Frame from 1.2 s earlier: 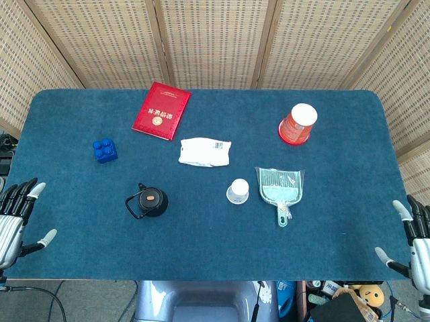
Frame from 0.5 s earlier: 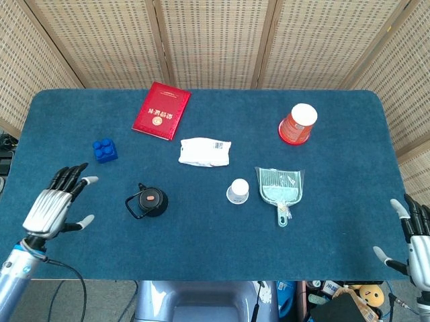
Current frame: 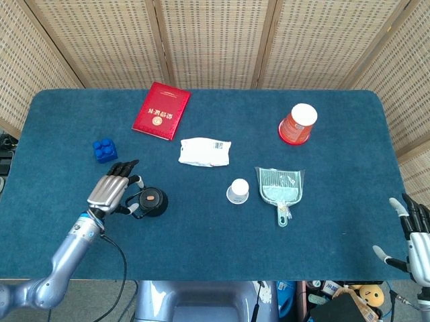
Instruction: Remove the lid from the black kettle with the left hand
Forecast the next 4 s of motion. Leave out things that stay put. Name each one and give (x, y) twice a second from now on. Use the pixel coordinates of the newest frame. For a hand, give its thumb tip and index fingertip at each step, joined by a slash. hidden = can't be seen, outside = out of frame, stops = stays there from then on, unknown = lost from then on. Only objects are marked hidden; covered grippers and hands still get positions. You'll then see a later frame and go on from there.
black kettle lid with brown knob: (150, 199) (150, 199) (150, 199) (150, 199) (150, 199) (142, 191) (127, 187) (115, 197) (115, 202)
left robot hand: (137, 205)/(142, 187) (143, 203)/(147, 190) (148, 204)/(151, 192) (149, 203)/(152, 193) (149, 202)/(152, 195) (142, 194)/(144, 187) (127, 190)/(129, 183) (115, 200)/(117, 184) (114, 206)/(118, 175)

